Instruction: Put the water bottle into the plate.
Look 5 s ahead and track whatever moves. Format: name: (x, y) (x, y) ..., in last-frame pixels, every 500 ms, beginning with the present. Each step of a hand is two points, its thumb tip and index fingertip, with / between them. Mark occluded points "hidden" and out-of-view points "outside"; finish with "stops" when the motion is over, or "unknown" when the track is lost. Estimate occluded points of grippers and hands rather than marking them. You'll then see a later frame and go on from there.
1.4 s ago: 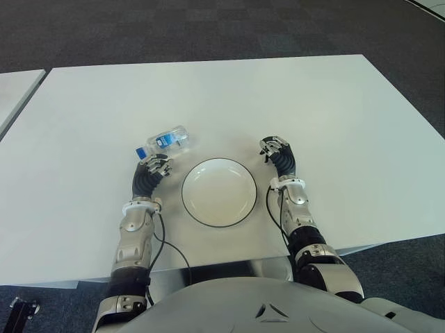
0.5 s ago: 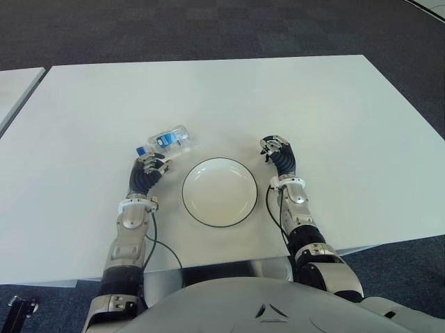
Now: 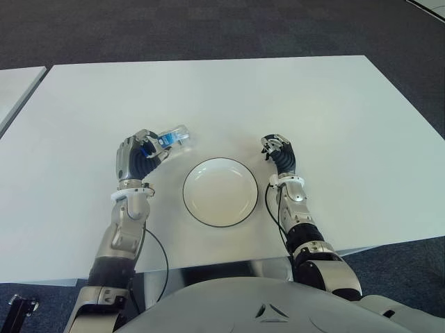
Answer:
left robot hand: (170, 148)/(159, 139) (172, 147)/(160, 130) (174, 146)/(161, 122) (175, 147)/(162, 119) (177, 151)/(163, 123) (179, 154)/(164, 125) (178, 155)/(162, 126) (177, 155)/(160, 129) (175, 153)/(157, 133) (175, 152)/(156, 133) (174, 149)/(153, 133)

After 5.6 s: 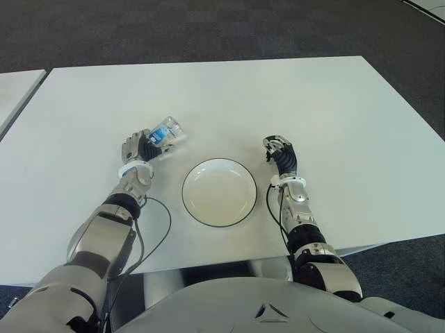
clear water bottle with blue label: (161, 135) (168, 138) (185, 138) (197, 141) (208, 157) (219, 180) (224, 188) (223, 184) (223, 181) stops
left robot hand: (173, 146)/(150, 132) (181, 149)/(158, 134) (197, 150)/(175, 130) (209, 156)/(188, 129) (219, 172)/(203, 141) (226, 196)/(217, 163) (229, 203)/(222, 171) (228, 200)/(222, 168) (228, 197)/(222, 165) (229, 196)/(230, 157) (229, 195)/(230, 154)

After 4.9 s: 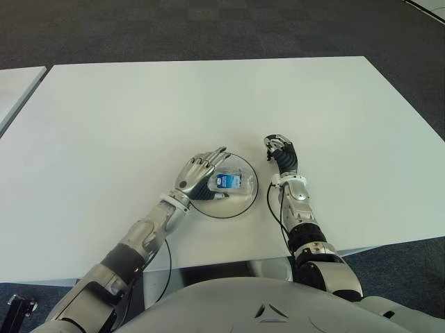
left robot hand: (229, 195)/(230, 154) (229, 195)/(229, 154) (228, 193)/(226, 152) (228, 192)/(222, 150) (232, 188)/(218, 145) (225, 178)/(201, 135) (209, 166)/(180, 130) (189, 160)/(154, 137) (176, 167)/(163, 158) (175, 166)/(166, 161) (175, 163)/(165, 157)

